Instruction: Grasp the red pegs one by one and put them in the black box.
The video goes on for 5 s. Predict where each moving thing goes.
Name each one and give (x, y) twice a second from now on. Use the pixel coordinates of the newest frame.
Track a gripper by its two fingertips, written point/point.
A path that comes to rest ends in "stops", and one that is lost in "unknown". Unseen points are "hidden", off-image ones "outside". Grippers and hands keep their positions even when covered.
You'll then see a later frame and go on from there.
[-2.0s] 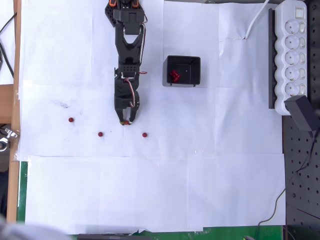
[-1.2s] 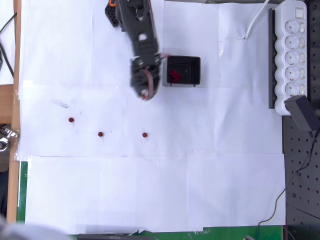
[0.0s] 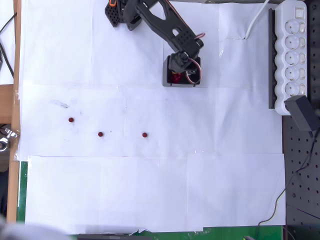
red peg: (71, 120) (71, 120) (71, 120) (71, 120) (71, 120) (71, 120) (71, 120) (71, 120) (79, 112) (127, 79) (151, 75)
black gripper: (174, 73)/(188, 73) (123, 91)/(138, 92) (79, 91)/(90, 97) (71, 104)/(81, 111) (66, 112)/(77, 119) (65, 115)/(76, 122) (66, 117)/(76, 124) (66, 118)/(74, 122) (76, 111)/(82, 114) (123, 79)/(131, 80) (147, 74)/(157, 74)

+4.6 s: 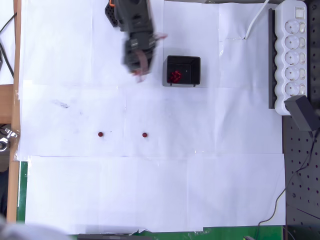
red peg: (137, 73) (155, 76) (172, 80) hidden hidden hidden (180, 82) stops
black gripper: (133, 73)/(141, 73) (151, 74)/(161, 74) (168, 76)/(182, 76) (162, 86)/(178, 87) (154, 100)/(169, 101) (145, 114)/(159, 114) (137, 127)/(151, 127) (137, 132)/(150, 132) (137, 135)/(150, 135) (137, 136)/(149, 136) (137, 136)/(146, 135)

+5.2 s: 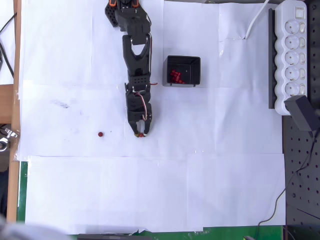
red peg: (141, 135) (150, 118) (171, 85) (179, 74) stops
black gripper: (138, 136)/(145, 135) (146, 119)/(153, 117) (167, 84)/(175, 84) (178, 71)/(193, 71) (150, 87)/(166, 89) (122, 104)/(139, 107) (99, 120)/(118, 124) (94, 128)/(114, 133) (94, 131)/(113, 136) (93, 134)/(112, 139) (93, 134)/(103, 137)

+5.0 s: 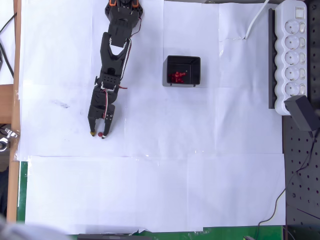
red peg: (101, 134) (98, 130) (153, 87) (178, 72) (180, 75) (177, 77) stops
black gripper: (93, 134)/(103, 137) (95, 130)/(102, 131) (149, 86)/(157, 87) (173, 71)/(182, 71) (176, 74)/(187, 74) (163, 73)/(179, 76) (120, 67)/(132, 71) (120, 65)/(125, 66) (121, 60)/(125, 61) (121, 56)/(126, 57) (121, 56)/(126, 57)

